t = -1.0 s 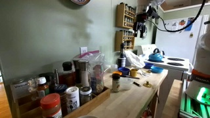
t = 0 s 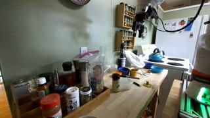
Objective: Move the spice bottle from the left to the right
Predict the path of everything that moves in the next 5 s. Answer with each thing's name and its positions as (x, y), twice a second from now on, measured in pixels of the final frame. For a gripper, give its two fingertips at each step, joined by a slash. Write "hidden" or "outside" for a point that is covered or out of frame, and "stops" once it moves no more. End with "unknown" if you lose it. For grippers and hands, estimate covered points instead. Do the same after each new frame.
black-capped spice bottle: (116, 83) (116, 83) (116, 83) (116, 83) (116, 83) (116, 83) (116, 83) (116, 83) (116, 83) (114, 79) (113, 76)
gripper: (140, 38)/(135, 37) (129, 44)/(126, 42) (127, 45)/(124, 43) (124, 55)/(122, 56) (123, 61)/(121, 62) (121, 62)/(119, 62) (118, 68)/(114, 72) (117, 71)/(114, 77) (117, 74)/(114, 79) (116, 76)/(114, 80) (115, 71)/(112, 74)

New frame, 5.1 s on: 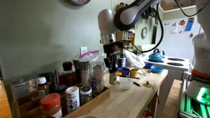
black-capped spice bottle: (113, 76) (118, 68) (124, 67) (129, 63) (131, 57) (135, 54) (139, 54) (141, 57) (135, 58) (131, 60) (128, 61)
gripper: (114, 69)/(111, 72) (118, 62)/(115, 65) (127, 61)/(123, 63) (131, 59)/(127, 61) (135, 51)/(130, 53) (137, 50)/(132, 52) (142, 50)/(138, 51) (145, 54)/(140, 54) (140, 54)/(135, 54) (134, 57)/(130, 57) (132, 60)/(127, 60)

